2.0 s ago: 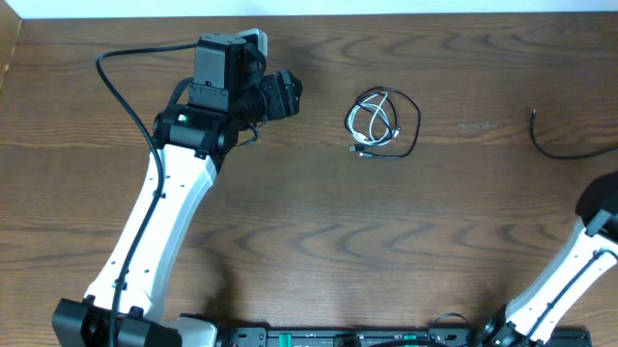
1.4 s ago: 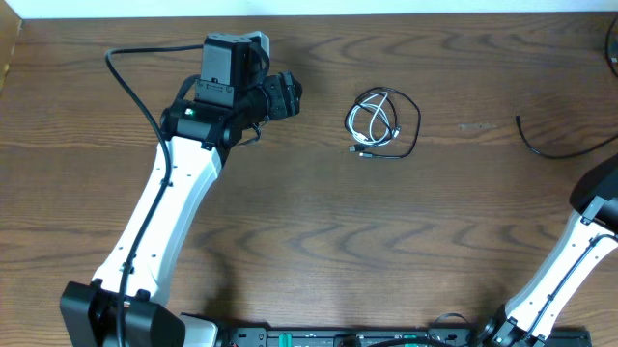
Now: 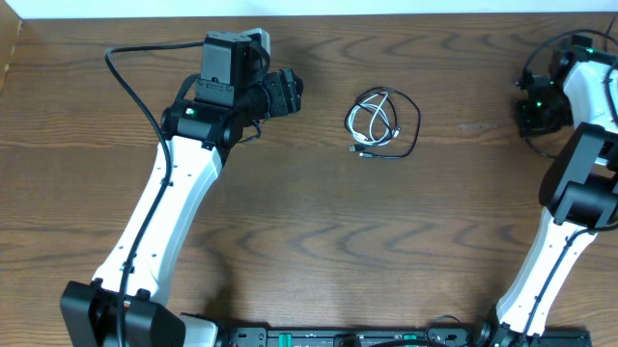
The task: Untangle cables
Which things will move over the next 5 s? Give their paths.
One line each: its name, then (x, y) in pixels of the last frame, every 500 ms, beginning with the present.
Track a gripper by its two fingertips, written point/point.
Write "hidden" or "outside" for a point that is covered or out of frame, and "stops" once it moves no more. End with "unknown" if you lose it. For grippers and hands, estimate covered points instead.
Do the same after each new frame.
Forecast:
white cable: (372, 120) (372, 120) (372, 120) (372, 120) (372, 120) (372, 120) (372, 120) (372, 120) (364, 118) (345, 112) (325, 106)
black USB cable: (385, 121) (385, 121) (385, 121) (385, 121) (385, 121) (385, 121) (385, 121) (385, 121) (379, 119) (362, 112) (346, 105)
thicker black cable: (561, 147) hidden hidden hidden hidden (583, 149) stops
robot's left gripper: (270, 88)/(302, 84) (268, 85)/(300, 81) (268, 81)/(300, 77) (268, 81)/(300, 77) (268, 81)/(300, 77) (267, 84)/(301, 79) (279, 106)/(313, 101) (246, 112)/(280, 101) stops
robot's right gripper: (523, 134)/(530, 134) (541, 102)/(541, 102) outside outside outside (595, 13)/outside (481, 49)/(511, 63) (407, 73)/(430, 78) (368, 111)/(384, 113) (374, 104)/(374, 104) (351, 59)/(362, 57)

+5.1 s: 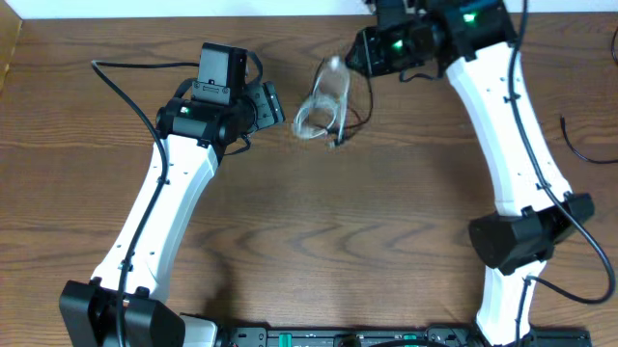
white cable: (322, 105) (311, 109) (311, 109) (313, 109) (316, 108) (318, 109) (320, 110) (320, 110) (334, 99) (369, 83) (407, 86)
black USB cable: (343, 103) (325, 106) (325, 106) (328, 106) (332, 106) (335, 108) (335, 110) (334, 111) (339, 111) (352, 119) (362, 133)
robot's left gripper: (243, 113)/(278, 102) (255, 111)/(289, 100) (305, 97)/(335, 88) (296, 84)/(325, 72) (302, 97)/(321, 88) (324, 102)/(334, 101) (308, 113)/(318, 112) (264, 111)/(278, 104) (269, 104)/(291, 92) (297, 102)/(322, 92) (322, 116)/(349, 108)
robot's right gripper: (349, 64)/(352, 64) (353, 68)/(376, 66) (395, 60)/(420, 61) (392, 81)/(416, 82) (391, 83)/(416, 85) (387, 76)/(413, 78) (347, 63)/(375, 61) (309, 97)/(325, 92) (327, 78)/(327, 78) (363, 43)/(363, 43) (441, 9)/(441, 9)

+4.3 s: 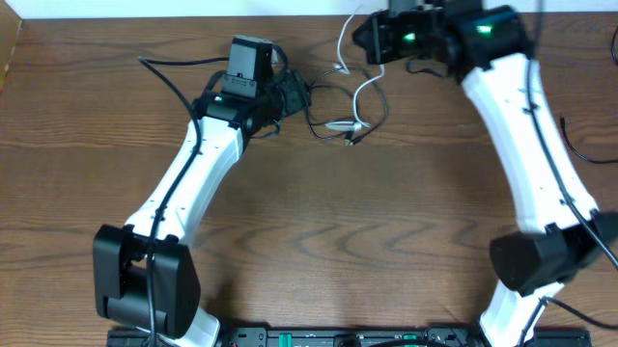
white cable: (356, 82) (389, 86) (435, 87) (507, 84) (514, 115) (521, 142) (552, 146) (587, 146) hidden hidden hidden
black USB cable: (346, 109) (362, 133) (362, 133) (365, 129) (357, 137) (349, 142) (327, 145) (302, 148) (326, 132) (346, 122) (398, 126)
robot's left gripper: (286, 100)/(311, 89) (309, 113)/(335, 104) (348, 123)/(374, 118) (343, 130)/(345, 130) (307, 108)/(309, 107) (284, 117)/(286, 117) (223, 125)/(224, 124) (269, 120)/(271, 120) (333, 90)/(335, 90) (371, 72)/(373, 72) (395, 86)/(396, 87)
robot's right gripper: (355, 39)/(355, 39) (405, 20)/(405, 20) (466, 10)/(466, 10) outside outside outside outside outside outside (594, 35)/outside (448, 49)/(473, 38)

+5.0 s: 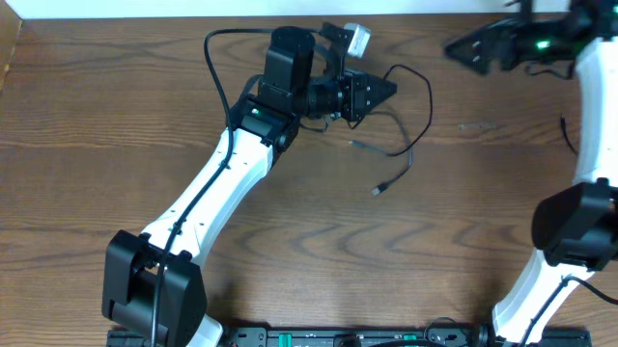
black USB cable: (398, 126) (375, 146) (401, 117) (427, 88) (454, 60) (536, 93) (585, 114) stops
robot's left gripper: (395, 86)/(396, 87) (395, 101)/(396, 101) (392, 102)/(393, 102) (390, 101)/(395, 101) (383, 96)/(395, 96) (383, 96)/(395, 96) (369, 98)/(383, 98) (263, 90)/(300, 78) (237, 100)/(277, 83) stops
robot's right gripper: (448, 49)/(473, 38) (399, 89)/(410, 63) (385, 91)/(391, 70) (390, 49)/(390, 49) outside outside (616, 19)/outside (547, 51)/(598, 58) (537, 86)/(600, 100) (549, 98)/(616, 118) (515, 107)/(582, 114)

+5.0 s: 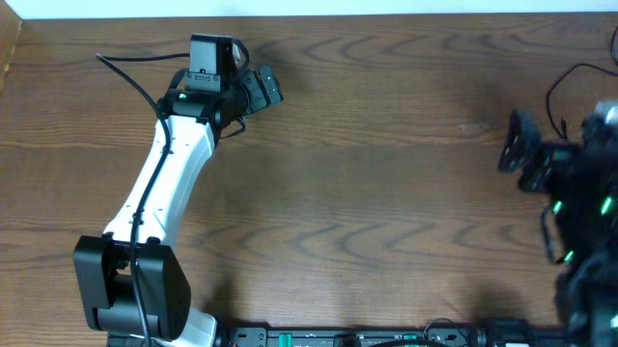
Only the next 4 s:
robot's left gripper: (236, 100)/(277, 83) (236, 100)/(277, 83) (236, 100)/(277, 83) (236, 100)/(277, 83) (216, 96)/(261, 82) (186, 110)/(234, 95) (156, 151)/(208, 144) (166, 193)/(217, 188) (162, 200)/(214, 193)
robot's right gripper: (513, 112)/(580, 119) (484, 175)/(541, 179) (474, 187)/(526, 192) (470, 190)/(522, 194) stops

